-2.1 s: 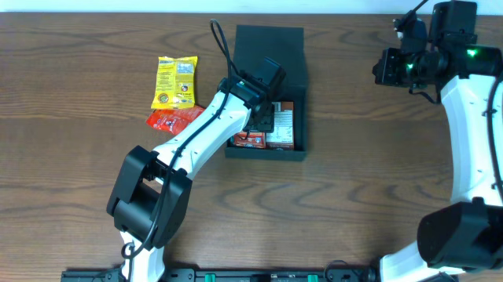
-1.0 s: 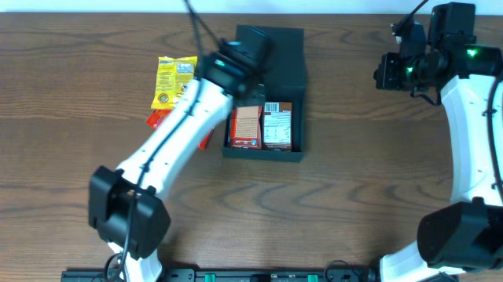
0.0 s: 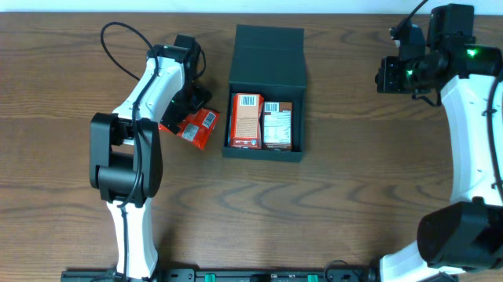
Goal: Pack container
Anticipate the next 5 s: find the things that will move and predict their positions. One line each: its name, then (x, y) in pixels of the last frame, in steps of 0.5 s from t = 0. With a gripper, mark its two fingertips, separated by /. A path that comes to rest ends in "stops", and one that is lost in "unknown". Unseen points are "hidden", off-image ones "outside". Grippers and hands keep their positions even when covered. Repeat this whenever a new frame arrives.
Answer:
red snack bag: (186, 124) (186, 121) (207, 108) (231, 101) (264, 118) (279, 126) stops
robot's left gripper: (175, 130)/(199, 108) (182, 124)/(196, 112) (184, 130)/(189, 125) (241, 83)/(250, 81) (282, 124)/(290, 127) (265, 117)/(298, 127) (280, 102)/(296, 107) (278, 127)/(278, 127) (278, 142)/(279, 142) (281, 136)/(281, 136) (213, 63)/(214, 63)
robot's right gripper: (374, 79)/(374, 79) (374, 79)/(374, 79) (375, 80)/(375, 80) (403, 83)/(403, 83) (407, 85)/(407, 85) stops

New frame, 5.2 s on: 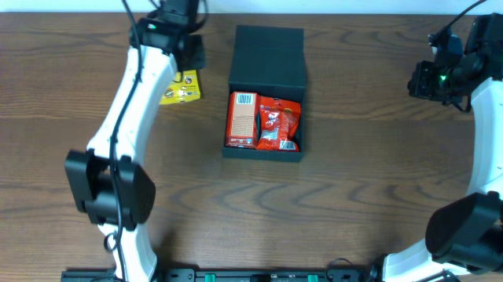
yellow snack bag: (178, 76) (178, 76) (178, 76) (178, 77) (180, 73) (252, 86) (274, 105) (278, 125) stops
robot's left gripper: (169, 59)/(191, 58) (161, 63)/(194, 60) (164, 73)/(197, 71) (173, 79)/(189, 77) (179, 78)/(181, 78) (256, 70)/(257, 70) (279, 114)/(280, 114) (281, 126)/(282, 126) (277, 131)/(287, 131) (282, 104)/(300, 104) (282, 117)/(283, 117)
robot's right gripper: (407, 84)/(407, 84) (405, 87)/(408, 88) (387, 85)/(424, 93) (387, 83)/(425, 90) (393, 72)/(433, 77) (430, 67)/(471, 77) (458, 71)/(498, 87) stops

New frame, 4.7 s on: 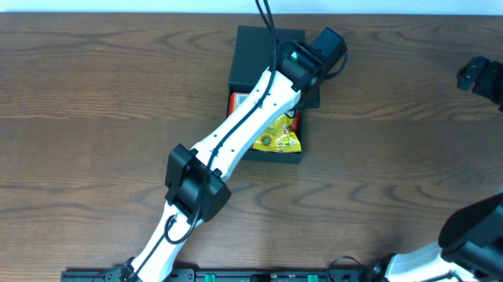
robot's left gripper: (289, 101)/(290, 101) (282, 125)/(283, 125) (281, 125)/(281, 125) (281, 129)/(282, 129) (281, 142)/(282, 142) (290, 128)/(290, 128) (286, 106)/(287, 106) (278, 109)/(278, 109) (283, 84)/(284, 84) (188, 42)/(189, 42) (203, 64)/(204, 63)
robot's right gripper: (459, 70)/(499, 87) (459, 70)/(499, 86) (459, 70)/(499, 87) (459, 70)/(499, 87) (459, 70)/(499, 87) (459, 70)/(499, 87) (459, 70)/(499, 86) (459, 70)/(499, 86) (459, 70)/(499, 86) (403, 84)/(403, 84) (328, 70)/(328, 70)

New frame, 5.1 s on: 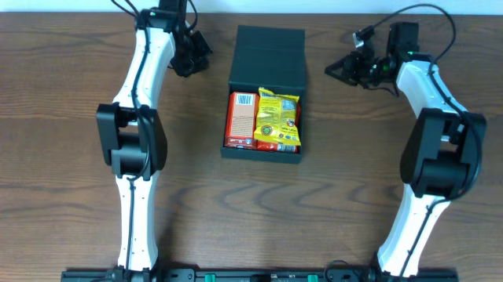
dark green hinged box: (266, 95) (266, 95) (265, 92) (267, 80) (269, 78) (272, 76) (273, 78) (270, 92) (261, 134) stops
robot's left gripper: (208, 66)/(209, 66) (226, 73)/(226, 72) (229, 72)/(229, 72) (233, 69)/(234, 68) (235, 46)/(235, 46) (244, 44)/(245, 43) (247, 43)/(247, 43) (260, 50)/(260, 50) (264, 32)/(264, 31) (254, 61)/(255, 61) (253, 76)/(254, 76)
robot's right gripper: (327, 73)/(327, 73) (305, 83)/(305, 83) (294, 76)/(294, 76) (297, 71)/(297, 71) (298, 72)/(298, 72) (299, 62)/(299, 62) (302, 50)/(302, 50) (284, 56)/(284, 56) (285, 56)/(285, 56) (322, 45)/(322, 45) (325, 39)/(325, 39)

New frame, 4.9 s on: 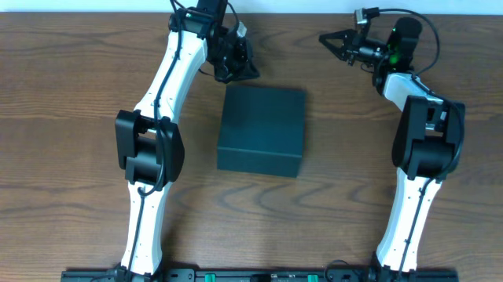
robot's left gripper: (256, 75)/(257, 75) (245, 79)/(245, 79) (237, 60)/(238, 60) (251, 85)/(251, 85) (249, 101)/(250, 101) (238, 120)/(239, 120) (255, 135)/(255, 135) (255, 139)/(256, 139) (255, 139)/(256, 139) (255, 139)/(256, 139) (245, 134)/(246, 134)
robot's right gripper: (322, 41)/(322, 41) (332, 40)/(332, 40) (344, 22)/(344, 22) outside (356, 71)/(356, 71) (323, 125)/(323, 125) (298, 168)/(298, 168) (278, 186)/(278, 186) (276, 178)/(276, 178) (268, 165)/(268, 165) (260, 173)/(260, 173)

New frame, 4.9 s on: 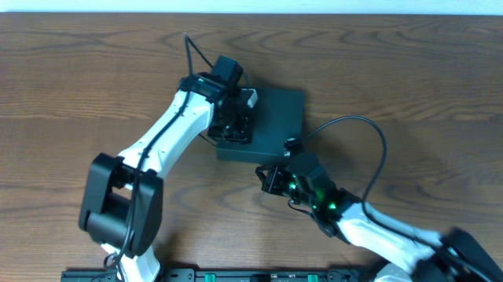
robot's left gripper: (249, 140)/(250, 140) (194, 99)/(196, 99) (152, 104)/(198, 104) (152, 113)/(197, 112) (129, 107)/(179, 108) (97, 169)/(144, 163) (113, 189)/(153, 182) (121, 191)/(159, 185) stops
robot's right gripper: (257, 171)/(257, 171) (297, 135)/(297, 135) (343, 113)/(381, 123) (342, 140)/(384, 151) (343, 147)/(385, 157) (344, 147)/(386, 157) (344, 147)/(386, 157) (344, 147)/(386, 157) (344, 147)/(386, 157) (351, 148)/(393, 160) (385, 167)/(424, 184)

